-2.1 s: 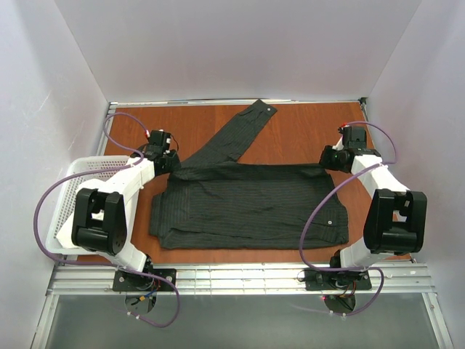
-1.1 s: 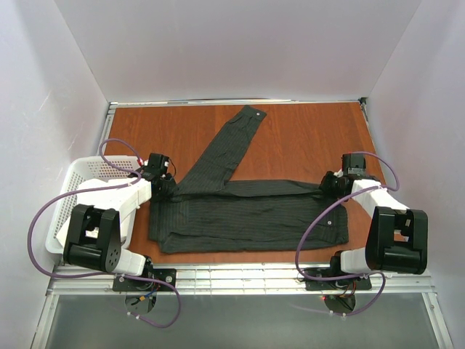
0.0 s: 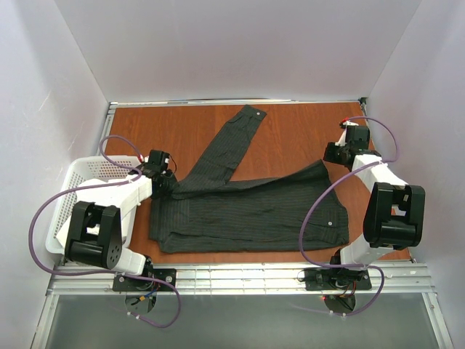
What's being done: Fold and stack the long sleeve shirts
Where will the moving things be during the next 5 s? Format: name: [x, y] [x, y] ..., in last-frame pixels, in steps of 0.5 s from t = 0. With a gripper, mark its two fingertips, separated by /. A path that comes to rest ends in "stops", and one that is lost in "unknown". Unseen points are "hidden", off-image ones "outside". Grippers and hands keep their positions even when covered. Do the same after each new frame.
dark pinstriped long sleeve shirt: [245, 201] [243, 203] [243, 203] [243, 203] [243, 203] [243, 203] [245, 207] [246, 211] stops
left gripper: [173, 193]/[175, 190] [174, 191]/[178, 186] [180, 177]/[180, 166] [190, 153]/[182, 135] [210, 153]/[208, 139] [212, 154]/[216, 147] [219, 172]/[222, 169] [214, 185]/[216, 182] [219, 199]/[216, 182] [209, 182]/[215, 169] [211, 169]/[219, 162]
right gripper: [323, 160]/[328, 145] [320, 161]/[328, 146] [306, 176]/[315, 159] [286, 195]/[294, 177] [278, 196]/[286, 179] [278, 193]/[286, 176] [278, 180]/[285, 164] [281, 172]/[290, 159] [278, 179]/[286, 164] [274, 182]/[283, 168] [271, 185]/[280, 170]

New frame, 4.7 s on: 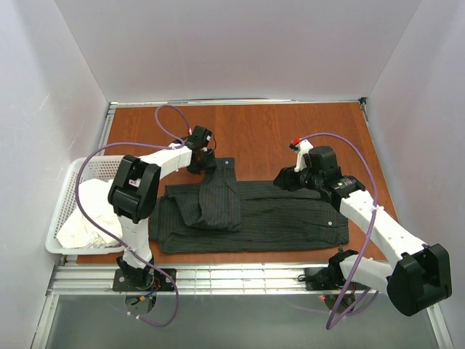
left gripper: [203, 174]/[215, 165] [217, 166]/[222, 160] [224, 171]/[226, 167] [227, 168]/[230, 165] [231, 166]/[233, 163] [232, 165]/[234, 162] [223, 166]/[230, 156] [208, 178]/[213, 162] [200, 181]/[199, 165] [195, 176]/[192, 159] [191, 170]/[186, 153]
right gripper: [273, 183]/[282, 169] [270, 185]/[278, 170] [256, 172]/[264, 155] [250, 165]/[257, 147] [245, 158]/[249, 140] [240, 160]/[242, 151] [248, 172]/[249, 168] [263, 198]/[263, 194] [270, 209]/[271, 205] [274, 207]/[275, 204] [278, 205]/[279, 202]

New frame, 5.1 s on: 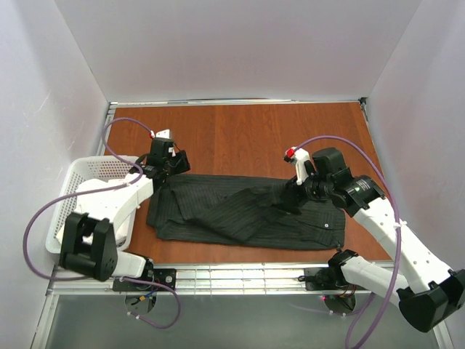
left gripper: [190, 169]/[185, 152] [190, 172]/[185, 155] [190, 175]/[186, 158] [191, 180]/[187, 163] [192, 189]/[188, 172] [193, 197]/[189, 181] [192, 200]/[189, 184] [191, 199]/[188, 184] [190, 198]/[188, 184] [196, 190]/[188, 176] [198, 185]/[187, 170]
right gripper: [278, 205]/[280, 201] [287, 196]/[288, 192] [296, 187]/[297, 184] [301, 183]/[303, 179] [302, 186]/[303, 182] [303, 189]/[304, 185] [306, 192]/[307, 188] [310, 196]/[311, 191] [310, 196]/[311, 188] [301, 194]/[308, 178] [290, 194]/[304, 180]

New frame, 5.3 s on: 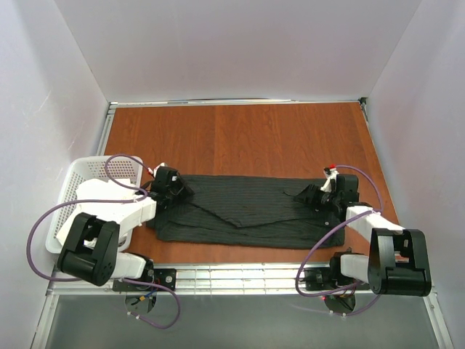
dark pinstriped long sleeve shirt: [246, 212] [247, 212] [247, 211] [248, 210] [248, 209] [251, 209] [254, 206] [252, 200] [248, 192] [245, 186] [242, 180]
left gripper: [193, 194]/[184, 182] [188, 179]/[178, 164] [188, 185]/[186, 177] [189, 184]/[192, 180] [198, 179]/[201, 175] [207, 186]/[210, 182] [221, 164]/[225, 160] [231, 144]/[235, 141] [232, 143]/[237, 140] [231, 148]/[238, 144] [230, 153]/[239, 148]
right gripper: [294, 198]/[310, 185] [270, 188]/[284, 174] [239, 211]/[247, 202] [225, 224]/[229, 218] [244, 217]/[244, 211] [266, 219]/[262, 212] [256, 224]/[255, 217] [245, 213]/[246, 205] [245, 204]/[247, 194] [250, 214]/[251, 200] [254, 220]/[255, 204]

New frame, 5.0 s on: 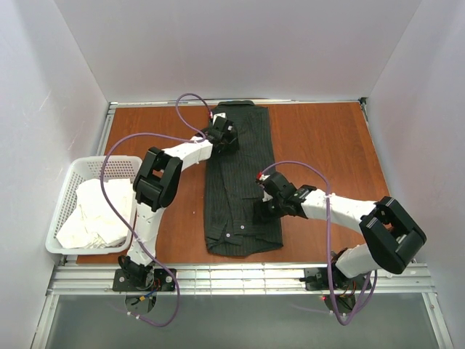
dark pinstriped long sleeve shirt: [242, 180] [242, 180] [242, 180] [242, 180] [242, 180] [241, 181] [241, 181] [240, 182] [243, 184] [245, 182] [245, 166]
left gripper: [230, 153]/[239, 148] [213, 158]/[206, 137] [203, 217]/[192, 199] [211, 227]/[196, 236] [214, 232]/[206, 236] [213, 232]/[207, 236] [212, 233]/[208, 236] [211, 233]/[209, 236] [212, 230]/[210, 232] [215, 220]/[213, 222] [221, 184]/[219, 187]
right gripper: [254, 222]/[255, 206] [267, 202]/[275, 184] [270, 228]/[280, 209] [261, 224]/[273, 207] [263, 226]/[272, 212] [261, 228]/[268, 217] [260, 230]/[264, 222] [258, 231]/[260, 228] [264, 235]/[266, 231] [268, 230]/[271, 226] [267, 195]/[269, 191]

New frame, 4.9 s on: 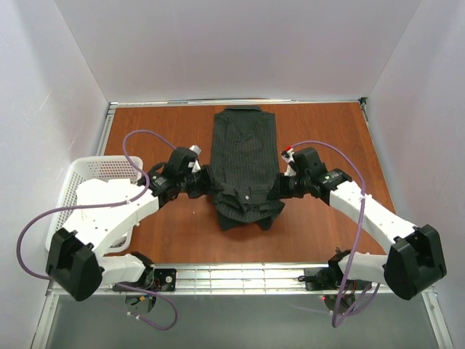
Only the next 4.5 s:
dark pinstriped long sleeve shirt: [246, 168] [245, 160] [245, 151] stops
left gripper: [222, 188]/[219, 190] [219, 170]/[217, 173] [217, 152]/[215, 155] [211, 154]/[207, 151] [206, 156]/[199, 148] [201, 159]/[191, 145] [199, 159]/[189, 145] stops
right gripper: [267, 198]/[269, 195] [266, 181]/[268, 177] [266, 163]/[267, 160] [265, 168]/[267, 165] [264, 174]/[266, 170] [264, 179]/[265, 174] [259, 160]/[263, 153] [255, 141]/[261, 131] [247, 145]/[250, 133] [237, 177]/[239, 165]

